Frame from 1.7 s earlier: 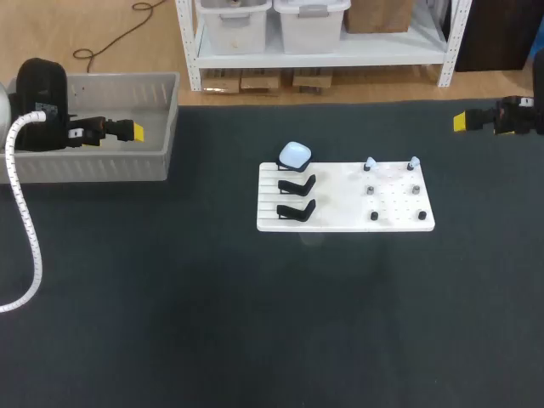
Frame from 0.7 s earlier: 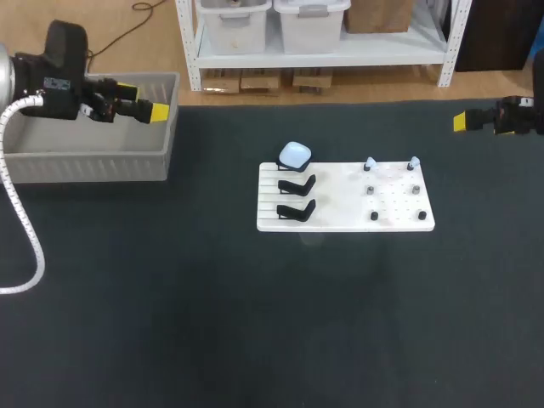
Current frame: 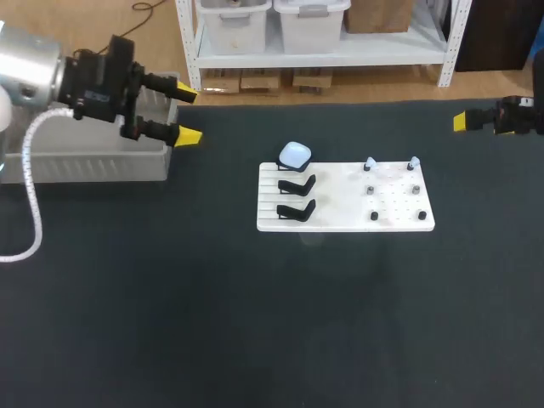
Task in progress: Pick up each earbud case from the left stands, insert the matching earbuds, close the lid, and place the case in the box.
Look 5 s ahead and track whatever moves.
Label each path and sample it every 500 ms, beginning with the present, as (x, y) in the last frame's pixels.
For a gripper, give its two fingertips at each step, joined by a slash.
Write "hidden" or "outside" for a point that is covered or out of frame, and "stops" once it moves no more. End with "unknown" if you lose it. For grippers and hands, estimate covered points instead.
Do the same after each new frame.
robot's left gripper: (196, 99)/(198, 135) (225, 116)/(222, 148) (248, 134)/(242, 165) (268, 139)/(262, 172) (278, 143)/(274, 173) (284, 142)/(281, 171) (286, 141)/(284, 169) (290, 140)/(289, 167) (292, 141)/(292, 164) (293, 142)/(293, 167) (294, 145)/(294, 164)

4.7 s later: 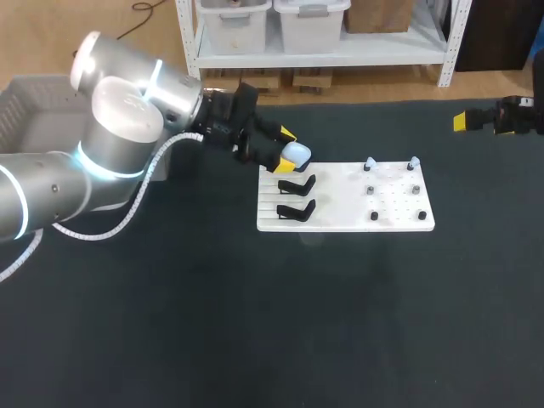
light blue earbud case: (295, 155) (295, 154) (294, 144) (291, 123) (288, 104) (287, 105) (287, 106) (289, 113) (288, 122) stops
robot's left gripper: (293, 142)/(293, 166) (295, 148)/(294, 162) (294, 149)/(294, 157) (294, 126)/(294, 134) (291, 102)/(290, 111) (289, 103)/(289, 113) (289, 104)/(289, 113) (290, 109)/(291, 119) (291, 120)/(291, 130) stops
robot's right gripper: (457, 126)/(494, 129) (457, 126)/(494, 129) (457, 126)/(494, 129) (457, 126)/(494, 129) (457, 126)/(494, 129) (457, 126)/(494, 129) (457, 126)/(494, 129) (440, 127)/(477, 126) (407, 139)/(443, 132) (377, 152)/(415, 145) (346, 149)/(385, 140)

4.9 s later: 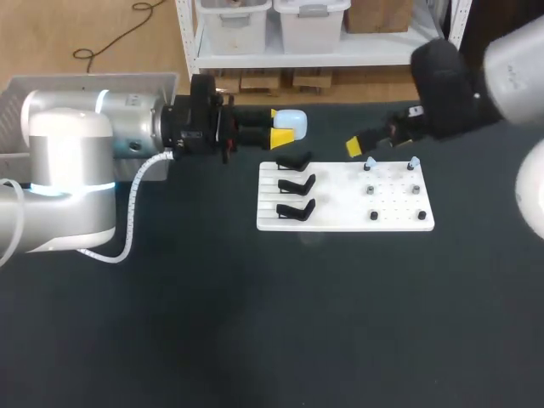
robot's right gripper: (353, 151)/(392, 142) (315, 139)/(356, 132) (298, 135)/(338, 130) (294, 134)/(334, 129) (294, 130)/(335, 126) (296, 108)/(338, 102) (357, 111)/(401, 90) (402, 151)/(452, 129) (406, 164)/(448, 145) (416, 163)/(435, 153) (416, 168)/(434, 157)

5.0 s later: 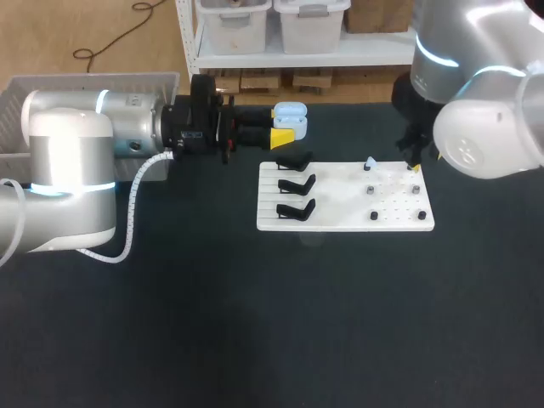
light blue earbud: hidden (414, 162) (414, 162) (414, 162) (414, 162) (414, 159) (415, 153) (414, 151) (400, 150) (391, 145) (378, 137)
robot's right gripper: (416, 168)/(434, 157) (411, 171)/(429, 159) (412, 170)/(426, 161) (411, 171)/(425, 161) (411, 171)/(422, 164) (415, 168)/(421, 164) (414, 163)/(421, 159) (411, 156)/(421, 153) (395, 157)/(406, 156) (392, 153)/(403, 152) (372, 140)/(383, 142)

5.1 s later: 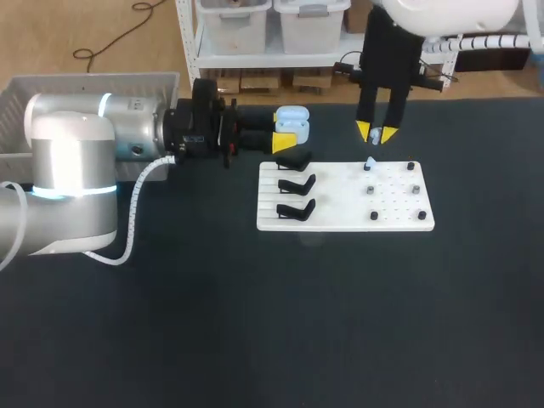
light blue earbud case: (292, 126) (292, 135) (292, 136) stops
light blue earbud: (376, 135) (377, 133) (377, 133) (371, 133) (342, 131) (324, 129) (310, 129) (301, 128) stops
robot's left gripper: (295, 127)/(295, 137) (294, 136)/(294, 146) (295, 137)/(295, 148) stops
robot's right gripper: (371, 140)/(382, 142) (372, 138)/(383, 140) (372, 138)/(383, 140) (370, 135)/(380, 137) (335, 136)/(346, 137) (315, 136)/(326, 137) (301, 135)/(312, 136) stops

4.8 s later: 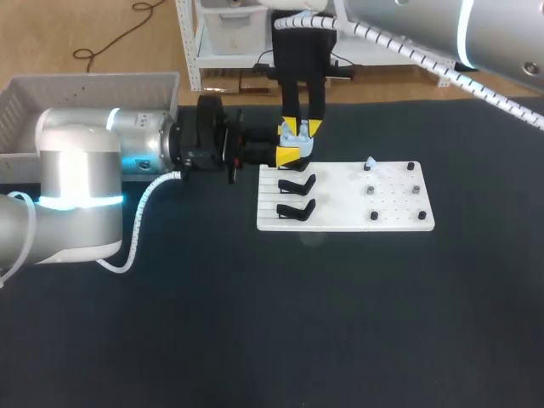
robot's right gripper: (301, 135)/(311, 136) (300, 126)/(309, 128) (296, 127)/(305, 130) (294, 128)/(302, 130) (298, 135)/(306, 137) (296, 134)/(305, 136) (296, 135)/(305, 138) (298, 138)/(307, 140) (277, 124)/(310, 132) (299, 119)/(350, 124) (363, 116)/(405, 127)

